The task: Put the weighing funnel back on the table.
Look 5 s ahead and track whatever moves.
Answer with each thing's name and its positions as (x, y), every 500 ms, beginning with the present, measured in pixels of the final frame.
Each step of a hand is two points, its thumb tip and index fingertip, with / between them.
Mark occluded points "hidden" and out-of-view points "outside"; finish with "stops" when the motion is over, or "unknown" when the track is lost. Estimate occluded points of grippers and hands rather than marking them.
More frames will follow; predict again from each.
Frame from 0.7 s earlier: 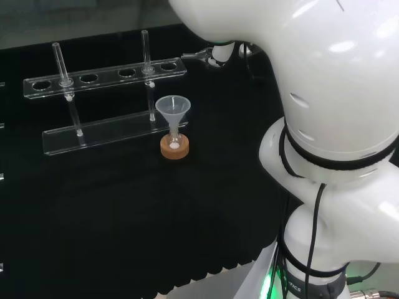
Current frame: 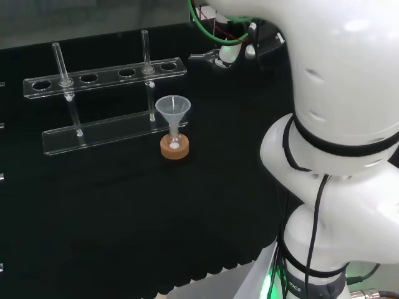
glass weighing funnel: (211, 58) (202, 45) (193, 32) hidden hidden hidden hidden hidden hidden hidden hidden
white robot hand: (225, 60)/(218, 62) (218, 48)/(209, 50) (211, 37)/(201, 38) outside outside (203, 27)/(193, 27) (203, 44)/(193, 44) (202, 57)/(193, 57) (200, 66)/(191, 66) (199, 70)/(190, 70) (199, 74)/(189, 74)

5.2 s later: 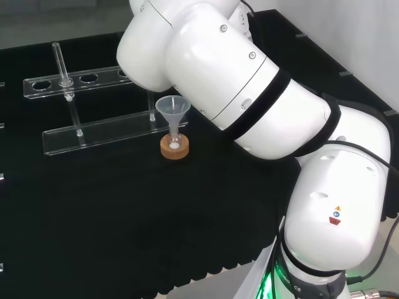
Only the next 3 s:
white robot hand: (198, 76)/(189, 76) (200, 77)/(188, 75) (202, 78)/(188, 75) (205, 80)/(190, 76) (209, 82)/(193, 78) (216, 85)/(199, 81) (229, 89)/(212, 85)

